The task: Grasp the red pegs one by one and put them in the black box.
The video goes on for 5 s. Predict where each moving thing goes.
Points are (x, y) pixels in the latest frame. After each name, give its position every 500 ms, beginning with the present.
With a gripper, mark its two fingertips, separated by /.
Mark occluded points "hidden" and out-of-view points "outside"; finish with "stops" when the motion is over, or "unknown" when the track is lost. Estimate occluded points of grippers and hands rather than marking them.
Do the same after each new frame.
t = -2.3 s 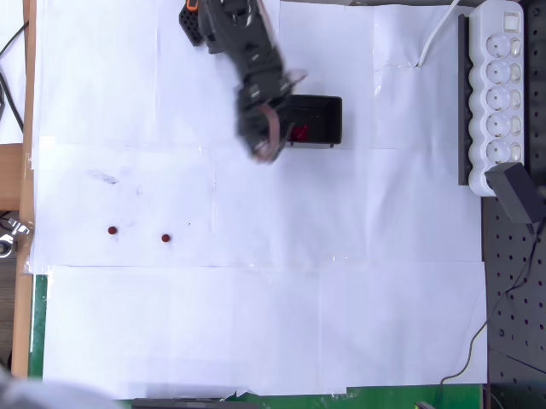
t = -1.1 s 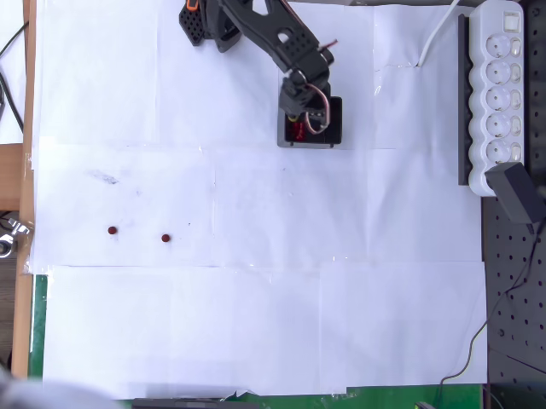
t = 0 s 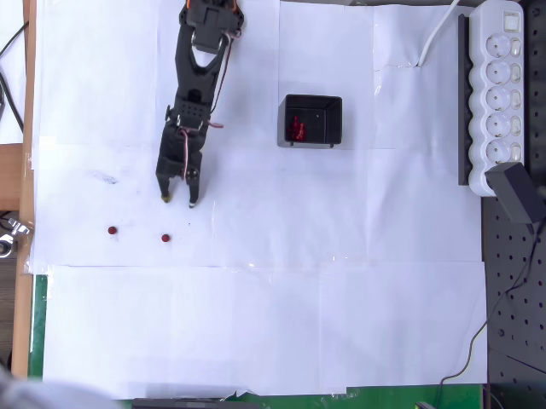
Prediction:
red peg: (165, 238) (165, 238) (165, 238) (165, 238) (163, 238) (175, 223) (242, 159) (296, 115) (297, 119) stops
black robot gripper: (165, 199)/(192, 205) (161, 216)/(186, 223) (156, 232)/(181, 239) (155, 235)/(178, 241) (156, 237)/(170, 241) (169, 223)/(181, 226) (236, 158)/(249, 159) (284, 117)/(300, 118) (260, 138)/(285, 143) (209, 163)/(238, 173) (143, 186)/(166, 199)

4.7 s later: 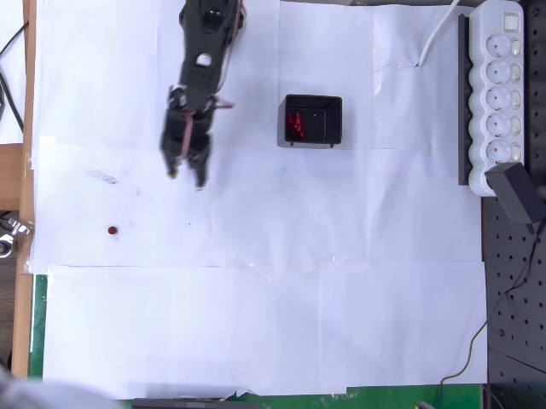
red peg: (112, 230) (112, 230) (112, 230) (112, 230) (112, 230) (113, 224) (140, 197) (248, 139) (309, 116) (299, 128) (296, 130)
black robot gripper: (172, 176)/(200, 187) (123, 193)/(143, 206) (109, 218)/(130, 231) (105, 226)/(124, 238) (104, 227)/(119, 237) (106, 221)/(119, 228) (134, 195)/(146, 200) (241, 138)/(255, 139) (301, 115)/(318, 116) (298, 124)/(322, 127) (251, 121)/(268, 124)

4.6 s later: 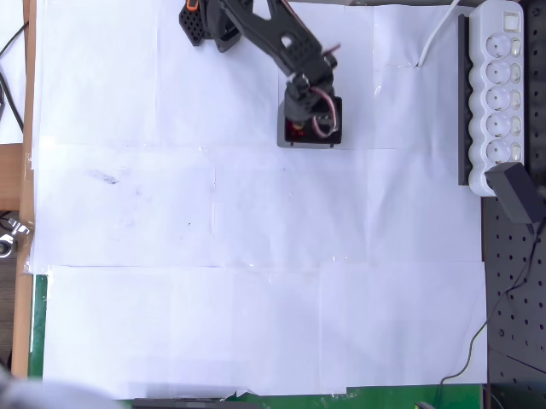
black robot gripper: (297, 126)/(322, 130) (239, 120)/(255, 122) (205, 111)/(214, 112) (205, 101)/(215, 102) (206, 95)/(217, 97) stops

